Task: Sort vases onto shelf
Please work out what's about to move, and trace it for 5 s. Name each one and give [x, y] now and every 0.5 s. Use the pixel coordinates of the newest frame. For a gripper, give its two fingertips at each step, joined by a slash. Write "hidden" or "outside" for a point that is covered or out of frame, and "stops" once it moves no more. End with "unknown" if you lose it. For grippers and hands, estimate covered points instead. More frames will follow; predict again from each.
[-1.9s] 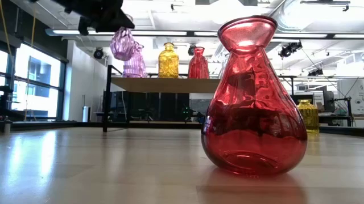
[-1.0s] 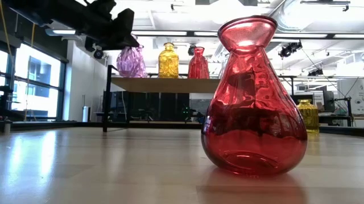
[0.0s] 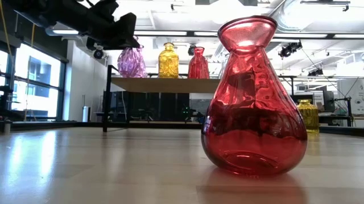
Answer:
robot's right gripper: outside outside outside [308, 7]/[301, 18] [294, 31]/[289, 40] [292, 36]/[288, 45] [292, 40]/[289, 49] stops

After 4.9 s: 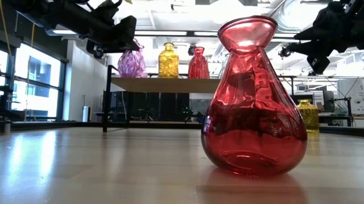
robot's left gripper: [134, 52]/[139, 51] [133, 53]/[140, 51] [131, 51]/[138, 49] [132, 51]/[139, 48] [132, 50]/[140, 47] [132, 50]/[141, 47] [130, 49]/[141, 46] [129, 38]/[139, 34] [130, 15]/[137, 7] [114, 20]/[111, 7] [101, 31]/[95, 18]

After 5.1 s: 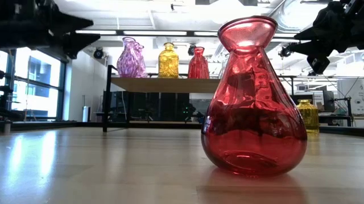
robot's left gripper: [101, 35]/[94, 23] [101, 47]/[95, 38] stops
robot's right gripper: [292, 40]/[289, 49] [292, 40]/[289, 49] [292, 40]/[289, 49] [291, 40]/[288, 48] [282, 31]/[281, 39] [290, 47]/[294, 51] [292, 60]/[299, 61] [296, 81]/[305, 81] [301, 92]/[309, 93] [306, 93]/[315, 94] [304, 102]/[313, 102]

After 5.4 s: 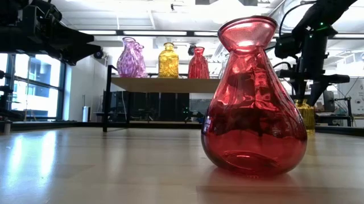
yellow ribbed glass bottle vase: [303, 117] [306, 117] [312, 113] [306, 91] [296, 80] [286, 73] [268, 66] [237, 59] [217, 57] [200, 70] [193, 95]
robot's right gripper: [302, 106]/[310, 107] [312, 107]/[313, 107] [322, 99]/[322, 99] [311, 81]/[311, 81] [311, 58]/[311, 58] [304, 58]/[304, 58] [267, 56]/[267, 56] [236, 51]/[237, 51] [221, 46]/[221, 46] [206, 55]/[206, 56] [198, 81]/[198, 81]

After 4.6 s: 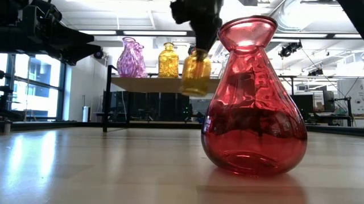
yellow ribbed glass bottle vase: [196, 74] [193, 100] [187, 108] [187, 112] [187, 113] stops
robot's right gripper: [201, 60]/[201, 60] [197, 85]/[198, 85] [192, 92]/[193, 92] [190, 96]/[192, 96] [189, 96]/[195, 97] [188, 88]/[197, 90] [193, 53]/[201, 59] [230, 4]/[237, 13] [265, 25]/[267, 37] [276, 53]/[276, 62] [276, 56]/[277, 64]

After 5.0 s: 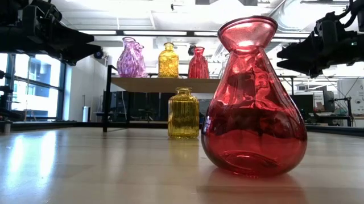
robot's left gripper: [101, 48]/[95, 39] [101, 48]/[95, 39] [101, 49]/[95, 39] [101, 50]/[95, 37] [107, 13]/outside [148, 0]/outside [175, 19]/[174, 10] [185, 44]/[184, 37] [185, 60]/[181, 54] [184, 77]/[179, 71] [185, 83]/[181, 78]

